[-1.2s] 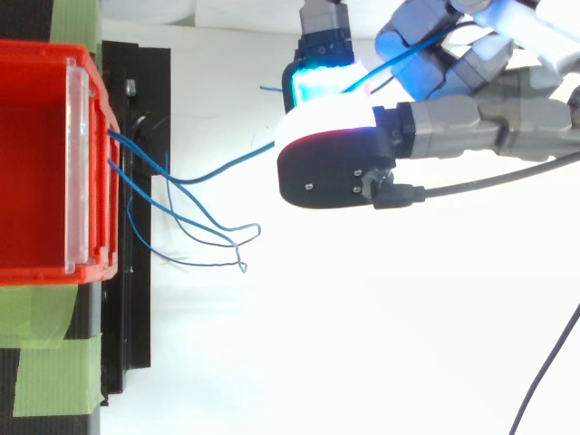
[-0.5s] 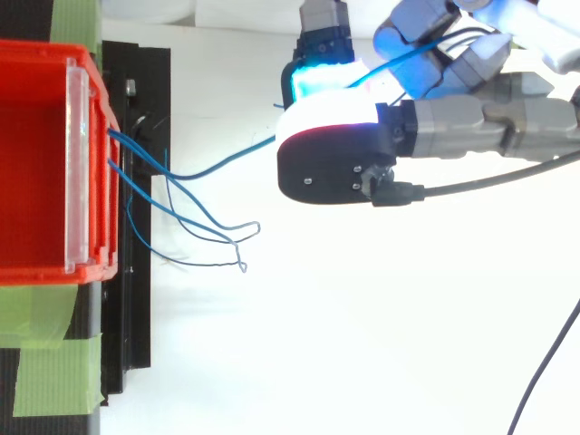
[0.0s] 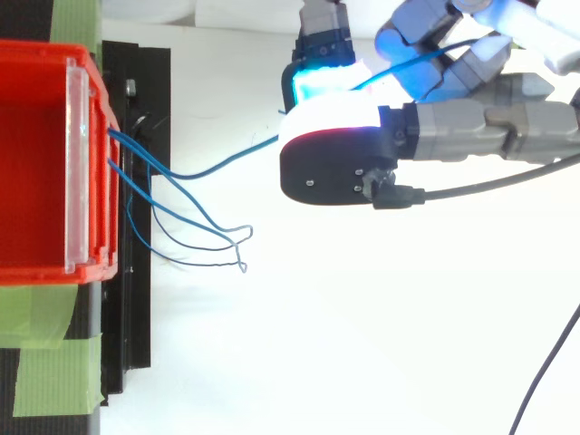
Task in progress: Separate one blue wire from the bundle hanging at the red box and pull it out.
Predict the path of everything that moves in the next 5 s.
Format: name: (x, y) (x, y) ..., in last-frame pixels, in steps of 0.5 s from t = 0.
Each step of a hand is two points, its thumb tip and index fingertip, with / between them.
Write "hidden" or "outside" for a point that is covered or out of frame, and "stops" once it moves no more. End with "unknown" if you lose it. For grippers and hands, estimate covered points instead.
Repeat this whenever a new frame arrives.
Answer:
blue wire: (317, 114) (317, 118) (317, 119) (314, 121) (321, 142) (327, 174) (330, 186) stops
gray robot hand: (291, 131)/(319, 123) (292, 138)/(317, 127) (293, 141)/(316, 131) (294, 144)/(315, 134) (303, 164)/(323, 155) (317, 198)/(337, 176) (323, 212)/(344, 184) stops

